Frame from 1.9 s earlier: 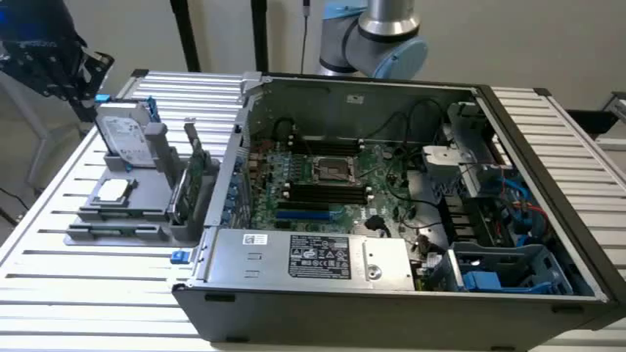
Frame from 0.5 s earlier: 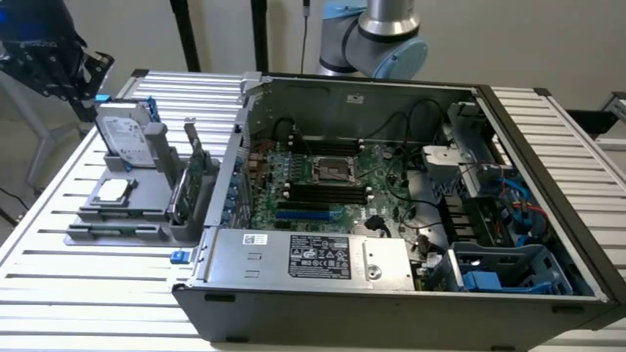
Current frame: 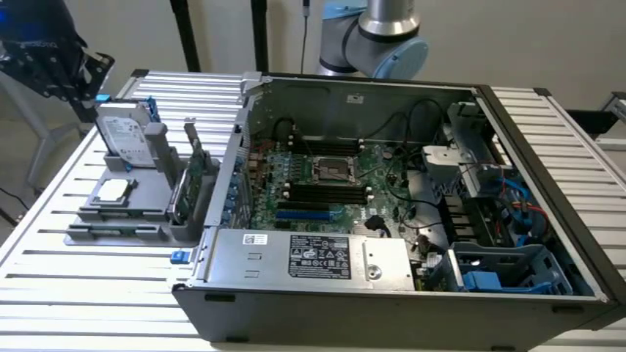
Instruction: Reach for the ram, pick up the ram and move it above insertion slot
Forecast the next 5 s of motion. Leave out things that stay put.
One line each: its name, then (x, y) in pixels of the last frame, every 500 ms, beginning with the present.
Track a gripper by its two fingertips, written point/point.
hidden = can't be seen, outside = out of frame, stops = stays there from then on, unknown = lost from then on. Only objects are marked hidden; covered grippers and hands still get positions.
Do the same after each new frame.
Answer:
gripper: (91, 120)/(91, 120) (91, 127)/(90, 127) (85, 138)/(85, 138) (82, 146)/(81, 146) stops

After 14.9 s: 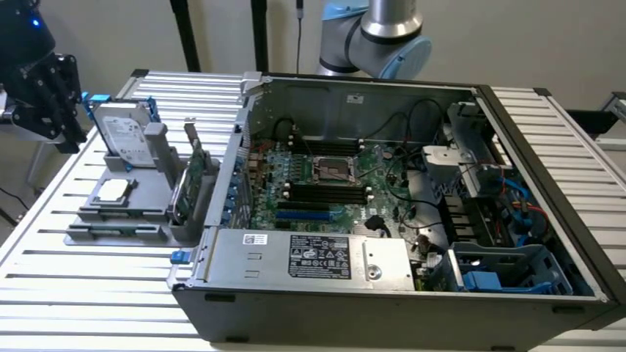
gripper: (78, 144)/(73, 152) (81, 139)/(70, 156) (85, 144)/(75, 161) (90, 150)/(80, 167) (94, 156)/(84, 173) (97, 162)/(88, 180) (99, 170)/(90, 188) (101, 177)/(92, 195) (103, 183)/(94, 201) (105, 188)/(96, 207) (107, 194)/(98, 212)

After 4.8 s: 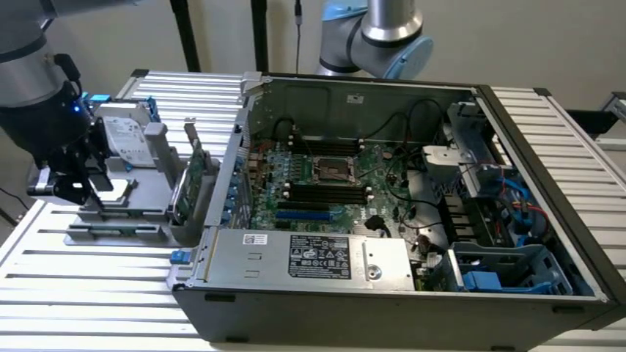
gripper: (106, 192)/(98, 210) (108, 197)/(100, 215) (110, 201)/(102, 220) (113, 206)/(104, 224) (115, 209)/(107, 228) (116, 211)/(108, 230) (117, 214)/(110, 232) (119, 217)/(112, 235) (121, 221)/(114, 238) stops

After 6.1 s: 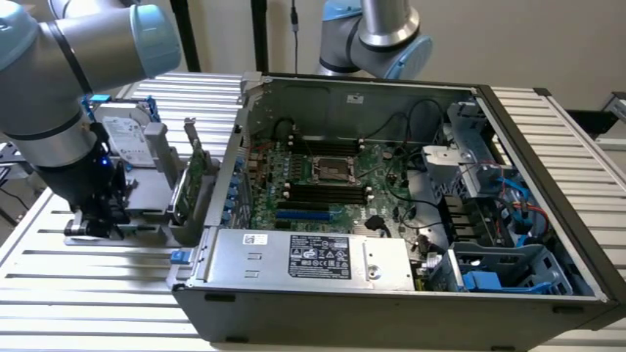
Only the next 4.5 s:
green RAM stick: (115, 231) (115, 231) (115, 231) (115, 231) (114, 228) (109, 219) (105, 211) (101, 203) (102, 193) (104, 184)
gripper: (124, 224)/(117, 241) (123, 229)/(120, 236) (122, 231)/(121, 233) (122, 231)/(121, 233) (120, 229)/(120, 231) (115, 222)/(114, 224) (111, 213)/(110, 215) (108, 204)/(107, 205) (109, 193)/(108, 195) (113, 183)/(112, 185)

